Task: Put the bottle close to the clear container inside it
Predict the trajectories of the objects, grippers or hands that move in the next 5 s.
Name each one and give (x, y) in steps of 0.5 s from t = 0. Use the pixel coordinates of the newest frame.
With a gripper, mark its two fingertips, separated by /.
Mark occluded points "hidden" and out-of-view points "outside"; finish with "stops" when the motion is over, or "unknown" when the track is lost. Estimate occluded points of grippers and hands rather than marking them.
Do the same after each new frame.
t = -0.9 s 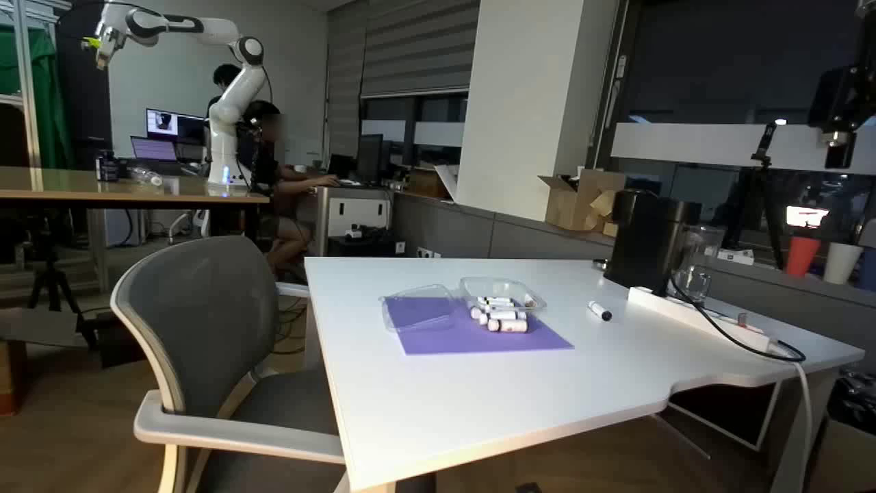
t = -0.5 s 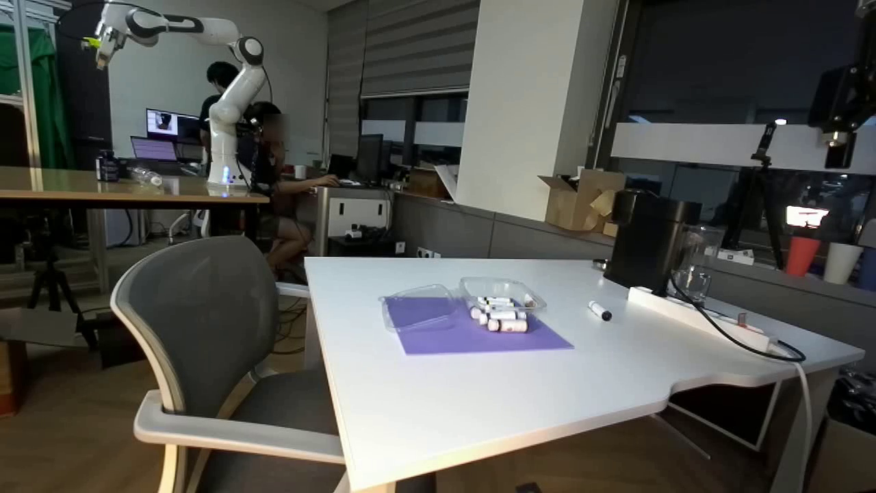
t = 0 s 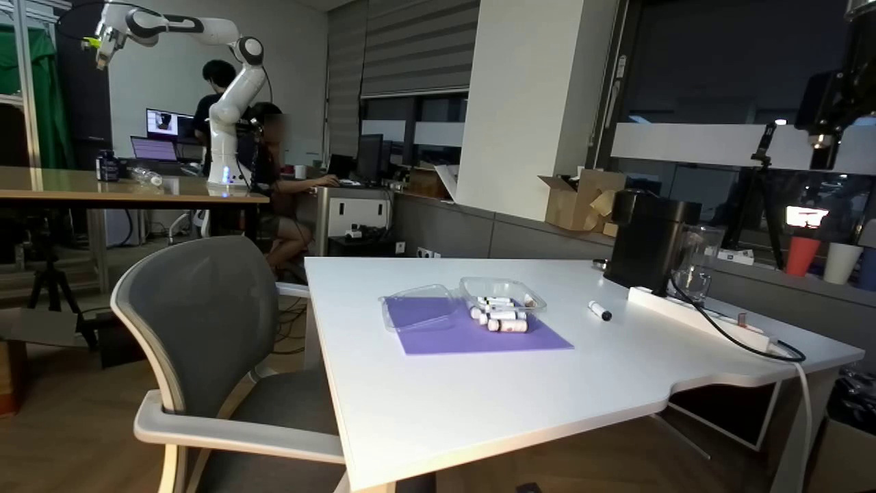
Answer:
gripper: outside/(825, 167) (769, 200)/(720, 201) (694, 228)/(651, 229) (690, 231)/(648, 232) (684, 230)/(642, 231) (620, 238)/(583, 238) (554, 258)/(519, 257) (549, 268)/(515, 268) (549, 281)/(515, 281) (549, 289)/(514, 289) (540, 299)/(517, 299)

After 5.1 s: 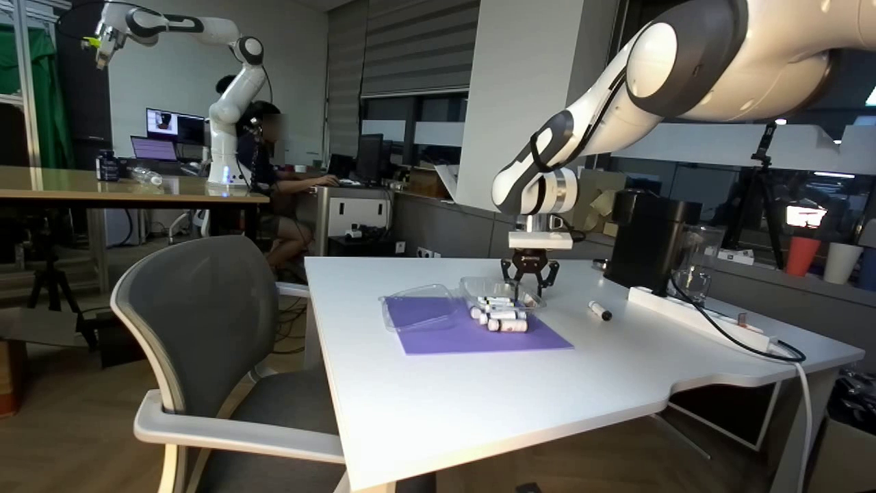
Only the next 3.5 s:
small white bottle: (528, 300) (531, 290) (538, 275) (545, 259) (550, 249) (541, 259) (520, 279) (508, 285)
gripper: (538, 300)/(517, 299) (535, 290)/(525, 290) (538, 249)/(530, 249) (541, 246)/(536, 248) (548, 248)/(544, 251) (539, 258)/(538, 261) (510, 279)/(511, 284) (498, 283)/(501, 290)

